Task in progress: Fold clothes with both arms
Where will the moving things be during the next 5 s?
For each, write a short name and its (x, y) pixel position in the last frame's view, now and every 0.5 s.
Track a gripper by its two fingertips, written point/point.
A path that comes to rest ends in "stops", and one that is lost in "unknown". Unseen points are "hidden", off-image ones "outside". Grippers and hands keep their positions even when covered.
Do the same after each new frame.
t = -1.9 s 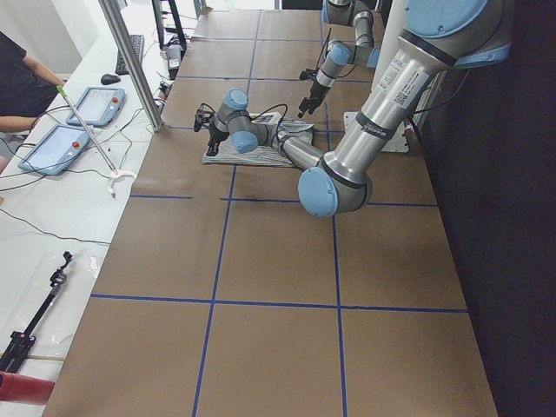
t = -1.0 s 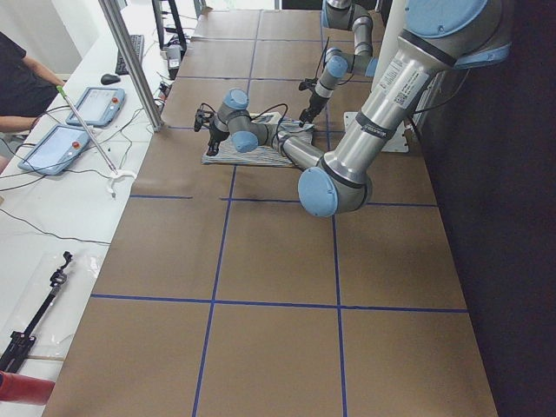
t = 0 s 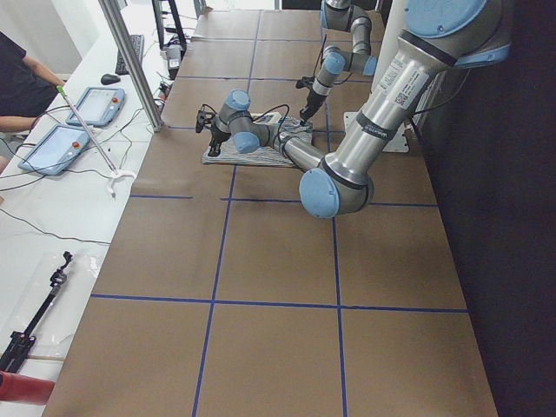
striped shirt: (260, 141) (261, 140) (261, 140) (261, 140) (262, 140) (263, 139) (263, 139) (264, 139) (264, 138) (267, 136) (272, 133)
robot's left gripper: (211, 157)/(212, 147) (226, 153)/(226, 143) (272, 159)/(270, 148) (302, 167)/(298, 157) (310, 167)/(307, 158) (310, 164)/(309, 161) (313, 165)/(311, 161) (316, 163)/(314, 159) (317, 159)/(317, 159) (318, 152)/(318, 151) (322, 138)/(322, 138)
robot's right gripper: (303, 126)/(303, 126) (305, 120)/(305, 120) (307, 118)/(307, 118) (307, 117)/(307, 117) (307, 117)/(307, 117) (307, 115)/(308, 115) (307, 115)/(308, 115) (307, 115)/(308, 115) (307, 115)/(308, 115) (310, 113)/(310, 113) (317, 97)/(317, 97)

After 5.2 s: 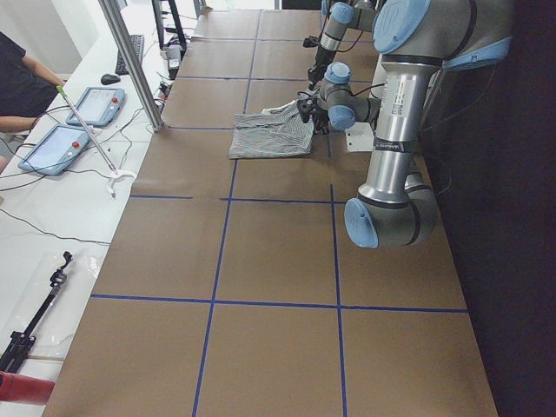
striped shirt: (274, 132) (266, 132) (259, 133) (255, 133) stops
robot's left gripper: (314, 134)/(314, 134) (275, 126)/(275, 126) (251, 137)/(251, 137) (230, 148)/(230, 148) (212, 149)/(212, 140) (232, 139)/(232, 136) (248, 140)/(248, 140) (234, 143)/(234, 143) (208, 145)/(208, 145) (199, 148)/(199, 148) (203, 152)/(203, 152)
robot's right gripper: (311, 91)/(311, 91) (273, 91)/(273, 91) (249, 99)/(249, 99) (230, 108)/(232, 107) (211, 102)/(225, 99) (224, 94)/(238, 93) (234, 89)/(248, 88) (236, 88)/(250, 87) (242, 95)/(255, 93) (259, 114)/(269, 111) (262, 122)/(263, 121)

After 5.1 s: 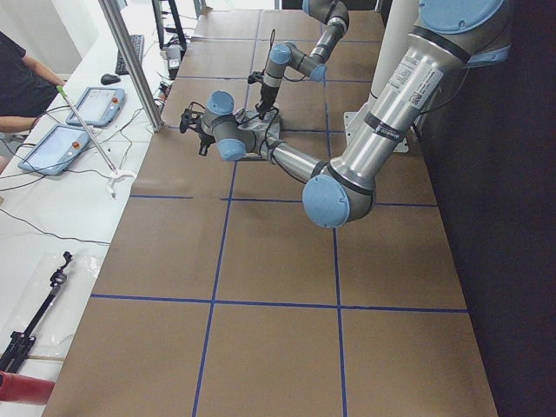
robot's left gripper: (203, 152)/(203, 152) (204, 153)/(204, 153) (205, 156)/(205, 155) (207, 161)/(207, 160) (201, 185)/(201, 185) (187, 230)/(187, 230) (197, 274)/(198, 273) (233, 295)/(241, 276) (248, 296)/(253, 265) (255, 304)/(264, 273) (254, 304)/(264, 273)
robot's right gripper: (261, 122)/(261, 122) (244, 124)/(244, 124) (226, 118)/(226, 118) (216, 101)/(216, 101) (229, 68)/(229, 68) (249, 33)/(249, 33) (273, 16)/(273, 16) (281, 16)/(281, 11) (281, 18)/(280, 12) stops

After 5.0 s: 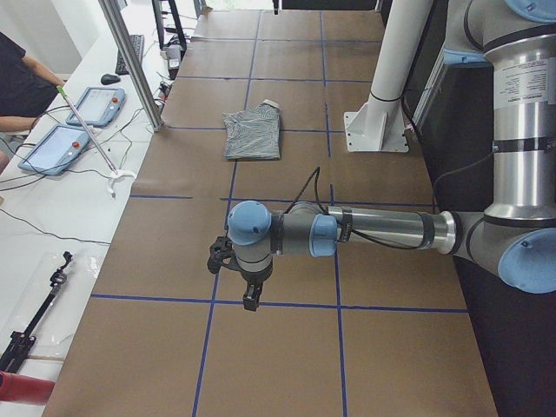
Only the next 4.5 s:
robot's left gripper: (255, 304)/(264, 274) (254, 307)/(263, 276) (260, 313)/(265, 281) (261, 312)/(265, 280) (260, 310)/(263, 278) (251, 304)/(257, 272) (248, 303)/(256, 271) (247, 302)/(254, 271) (243, 296)/(252, 266) (242, 295)/(251, 265)

